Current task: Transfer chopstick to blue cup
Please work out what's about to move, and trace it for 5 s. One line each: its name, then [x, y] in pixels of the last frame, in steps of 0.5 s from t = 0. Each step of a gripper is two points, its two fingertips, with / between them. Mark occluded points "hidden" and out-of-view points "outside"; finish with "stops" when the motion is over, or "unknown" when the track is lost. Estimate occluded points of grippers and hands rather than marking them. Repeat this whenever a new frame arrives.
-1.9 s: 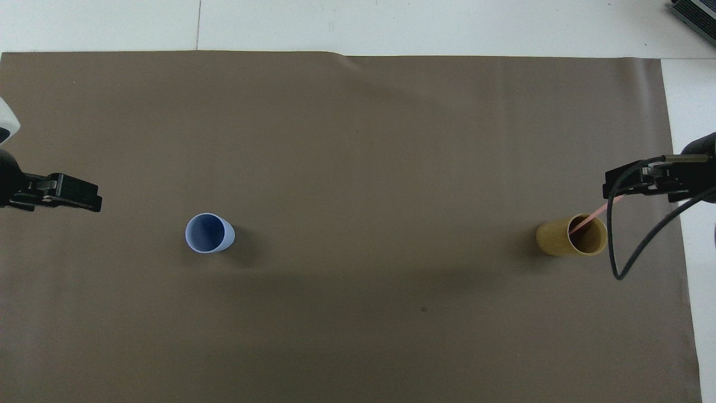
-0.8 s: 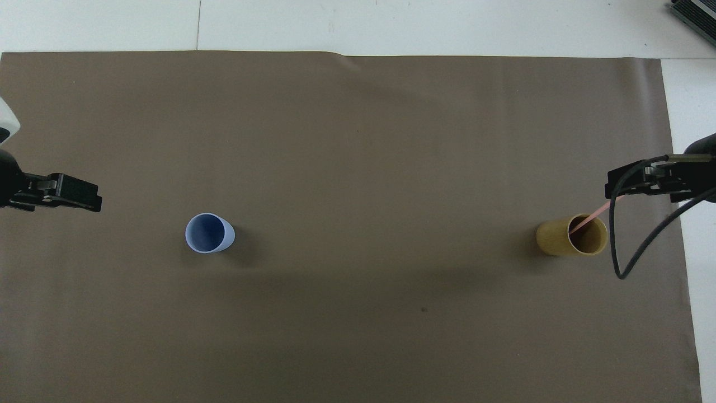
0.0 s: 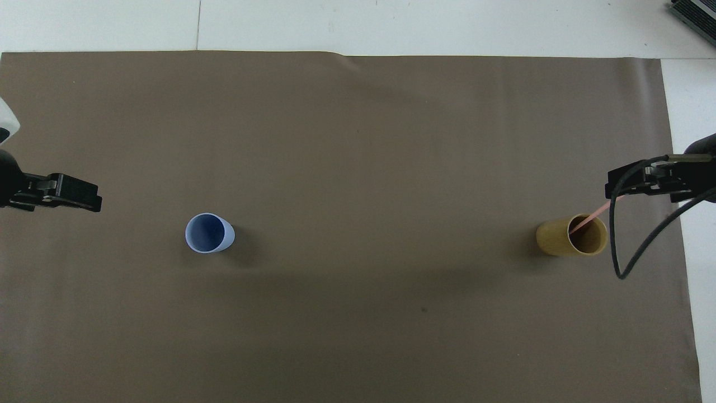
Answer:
blue cup: [210, 233] [210, 233] [210, 233] [210, 233] [210, 233] [210, 233] [210, 233] [210, 233] [210, 233] [210, 233] [237, 226]
robot's left gripper: [93, 203]/[30, 203] [93, 203]/[30, 203] [93, 203]/[30, 203] [93, 203]/[30, 203] [95, 203]/[32, 202] [111, 208]/[53, 204] [168, 220]/[118, 224] [198, 228]/[153, 232] [206, 234]/[169, 237] [193, 233]/[190, 234] [263, 226]/[261, 226]
robot's right gripper: [672, 194]/[610, 191] [672, 194]/[610, 191] [674, 194]/[611, 191] [676, 195]/[614, 191] [676, 195]/[614, 191] [676, 195]/[614, 191] [681, 194]/[619, 192] [698, 175]/[639, 172] [661, 183]/[610, 180] [640, 187]/[601, 185] [621, 187]/[616, 187]

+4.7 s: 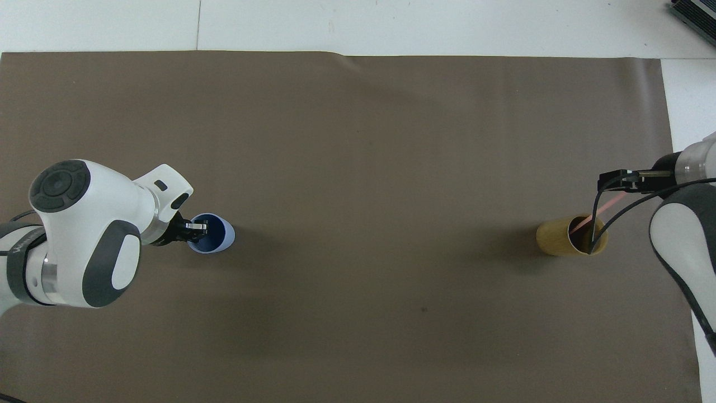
blue cup: [210, 233] [254, 222] [344, 233] [339, 227] [336, 227] [332, 221] [332, 221] [332, 221] [332, 220] [331, 215] [330, 222]
pink chopstick: [592, 217] [594, 219] [602, 218] [632, 208] [636, 206] [560, 202] [462, 197] [425, 203] [378, 221] [356, 213] [360, 213]
robot's left gripper: [197, 225]/[195, 225] [302, 231]/[300, 231] [324, 226]/[321, 226] [318, 224]/[316, 224] [324, 224]/[311, 223] [299, 192]/[255, 195] [193, 183]/[143, 180] [144, 191]/[87, 185] [111, 188]/[47, 183] [88, 188]/[24, 183] [91, 191]/[27, 186]
robot's right gripper: [630, 187]/[607, 186] [621, 187]/[617, 186] [643, 184]/[638, 183] [673, 169]/[668, 169] [673, 170]/[667, 168] [610, 177]/[606, 173] [504, 174]/[500, 171] [459, 176]/[454, 173] [408, 193]/[403, 191] [383, 184]/[379, 182] [389, 183]/[385, 181]

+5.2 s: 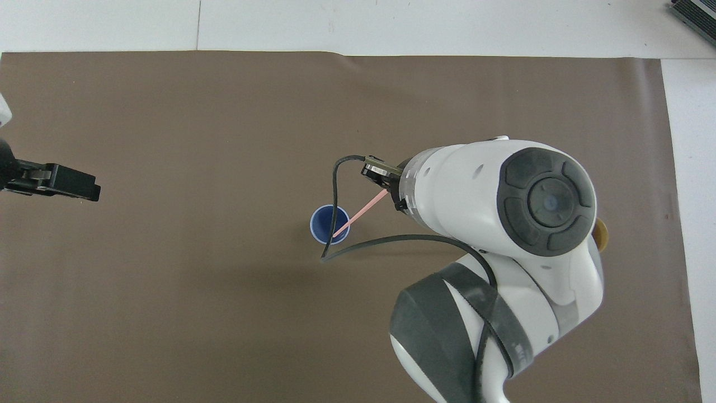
pink chopstick: [361, 213] [366, 207] [359, 206] [344, 209] [346, 207] stops
robot's right gripper: [390, 182]/[386, 180] [394, 177]/[390, 175] [386, 177]/[381, 176] [388, 184]/[372, 179] [429, 176]/[385, 165] [538, 175]/[481, 166] [634, 191]/[570, 180] [656, 192]/[590, 181] [652, 188]/[589, 183] stops

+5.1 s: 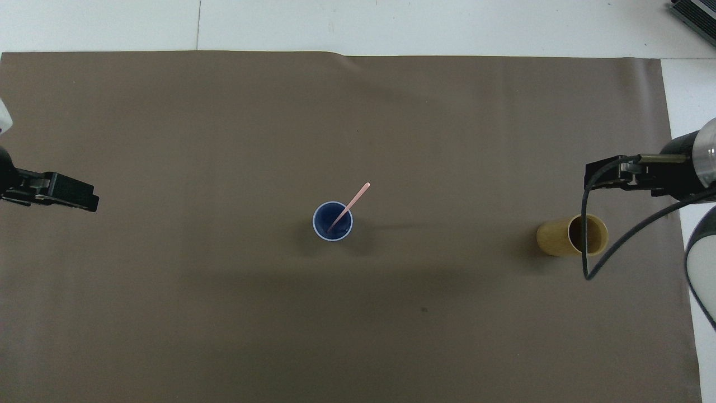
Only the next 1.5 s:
robot's right gripper: [652, 188]/[589, 182] [669, 186]/[606, 179] outside/[653, 181] [713, 183]/[650, 181]

